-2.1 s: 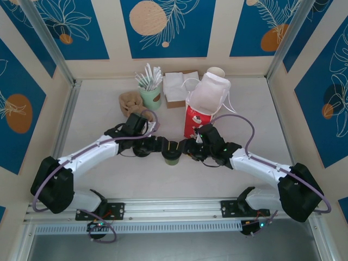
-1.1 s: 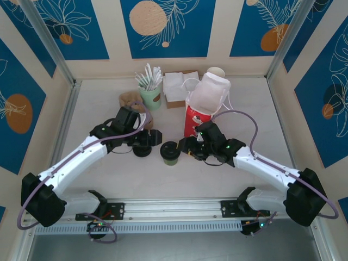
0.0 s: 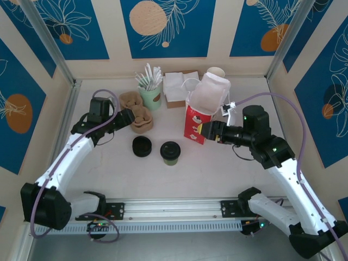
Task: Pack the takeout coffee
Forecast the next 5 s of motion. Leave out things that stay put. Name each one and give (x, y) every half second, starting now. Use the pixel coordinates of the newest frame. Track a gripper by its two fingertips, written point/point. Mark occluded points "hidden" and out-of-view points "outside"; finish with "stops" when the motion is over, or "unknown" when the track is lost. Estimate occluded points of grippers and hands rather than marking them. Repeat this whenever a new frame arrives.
brown pulp cup carrier: (136, 111) (136, 111) (136, 111) (133, 106) (130, 101) (136, 83) (166, 80) (183, 81) (186, 81) (189, 81) (190, 90)
robot's left gripper: (119, 122)/(131, 116) (125, 120)/(133, 115) (129, 121)/(134, 118) (132, 119)/(133, 118) (126, 113)/(127, 112) (122, 95)/(123, 95) (159, 99)/(160, 99) (171, 99)/(172, 99) (174, 99)/(174, 100) (175, 99)/(176, 100) (168, 94)/(177, 103)
robot's right gripper: (198, 128)/(205, 130) (208, 122)/(212, 124) (208, 124)/(212, 126) (208, 123)/(211, 126) (208, 120)/(211, 123) (202, 112)/(205, 112) (193, 111)/(195, 108) (197, 111)/(200, 107) (199, 108)/(204, 105) (198, 104)/(200, 102) (201, 108)/(201, 108)

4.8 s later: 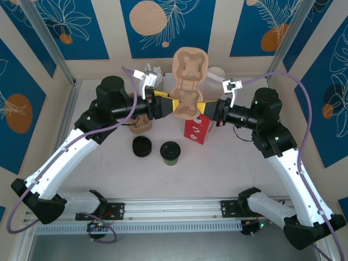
brown pulp cup carrier: (189, 83) (192, 101) (192, 115) (191, 117) (190, 119) (191, 119) (192, 119) (193, 115) (195, 109) (198, 103) (202, 102)
robot's left gripper: (172, 97)/(178, 102) (167, 90)/(176, 107) (187, 105)/(191, 125) (190, 112)/(191, 126) (193, 114)/(194, 126) (192, 114)/(194, 126) (194, 114)/(195, 123) (195, 113)/(196, 120) (192, 102)/(195, 109) (197, 97)/(199, 103) (200, 94)/(203, 100)
robot's right gripper: (199, 104)/(199, 104) (203, 117)/(203, 117) (204, 130)/(204, 130) (203, 132)/(203, 132) (202, 132)/(203, 132) (204, 134)/(204, 134) (206, 132)/(207, 132) (222, 121)/(228, 123) (226, 102)/(236, 106) (221, 97)/(229, 100) (223, 100)/(223, 100)

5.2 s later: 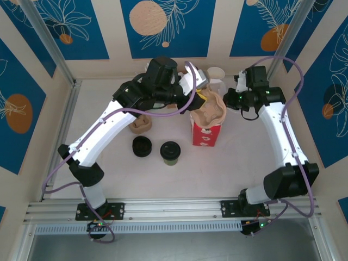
brown pulp cup carrier: (204, 101) (210, 107) (209, 115) (208, 123) (207, 124) (206, 128) (209, 129) (214, 130) (216, 130) (213, 129) (211, 128)
red and white paper bag: (208, 112) (213, 123) (210, 131) (210, 134) (208, 135) (209, 136) (213, 137) (218, 138) (220, 139) (219, 137) (218, 135)
robot's left gripper: (202, 94)/(205, 99) (208, 100)/(211, 105) (209, 111)/(211, 116) (208, 119)/(209, 123) (207, 121)/(208, 125) (206, 127)/(207, 132) (209, 126)/(210, 130) (211, 127)/(213, 131) (212, 126)/(214, 129) (211, 125)/(213, 129) (209, 127)/(212, 130)
robot's right gripper: (225, 101)/(225, 101) (227, 111)/(228, 111) (224, 120)/(224, 120) (223, 120)/(223, 120) (221, 121)/(221, 121) (220, 121)/(220, 121) (227, 116)/(233, 118) (233, 124)/(239, 128) (240, 119)/(251, 127) (229, 101)/(235, 109) (238, 86)/(240, 96)

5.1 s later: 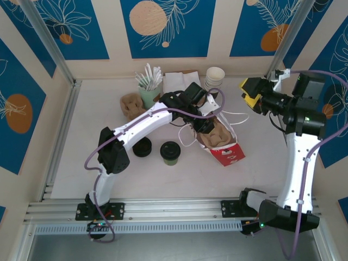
brown pulp cup carrier: (210, 128) (211, 124) (212, 120) (211, 118) (210, 117) (210, 120) (212, 124) (212, 128) (212, 131) (211, 134) (210, 136)
red and white paper bag: (218, 135) (217, 130) (215, 125) (213, 126) (212, 128) (210, 131) (211, 133) stops
robot's left gripper: (209, 126)/(212, 129) (207, 121)/(211, 124) (207, 119)/(211, 122) (206, 117)/(210, 120) (206, 115)/(210, 118) (207, 117)/(211, 121) (211, 121)/(214, 126) (212, 125)/(215, 130) (212, 127)/(215, 132) (212, 132)/(214, 137) (211, 130)/(216, 140)
robot's right gripper: (240, 84)/(243, 94) (238, 120)/(246, 128) (233, 128)/(239, 133) (231, 126)/(231, 126) (228, 132)/(228, 132) (226, 137)/(226, 137) (226, 138)/(226, 138) (228, 139)/(228, 139) stops

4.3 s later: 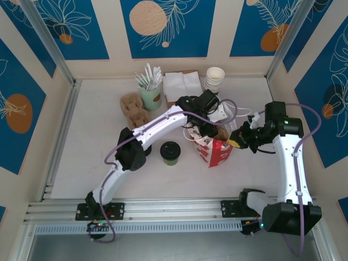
robot's left gripper: (212, 130)/(214, 135) (211, 131)/(215, 138) (210, 128)/(218, 141) (214, 118)/(223, 132) (218, 104)/(229, 117) (204, 97)/(217, 111) (179, 107)/(193, 123) (172, 108)/(187, 124) (171, 107)/(186, 123) (172, 106)/(188, 122) (173, 105)/(189, 120)
robot's right gripper: (229, 140)/(229, 140) (229, 140)/(229, 141) (228, 140)/(229, 140) (229, 139)/(229, 139) (230, 131)/(234, 136) (234, 108)/(240, 112) (216, 96)/(226, 96) (204, 101)/(213, 99) (208, 102)/(209, 102) (221, 101)/(221, 101) (227, 110)/(228, 110)

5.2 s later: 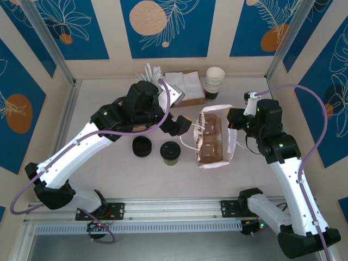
brown pulp cup carrier: (210, 138) (211, 142) (212, 146) (213, 151) stops
robot's left gripper: (173, 105)/(189, 120) (173, 111)/(189, 126) (170, 112)/(187, 125) (166, 112)/(184, 126) (159, 119)/(177, 132) (154, 136)/(172, 146) (159, 143)/(177, 151) (162, 144)/(178, 151) stops
robot's right gripper: (230, 110)/(230, 110) (231, 113)/(232, 113) (232, 115)/(232, 115) (232, 106)/(239, 111) (235, 104)/(245, 107) (235, 119)/(245, 122) (234, 123)/(243, 126) stops

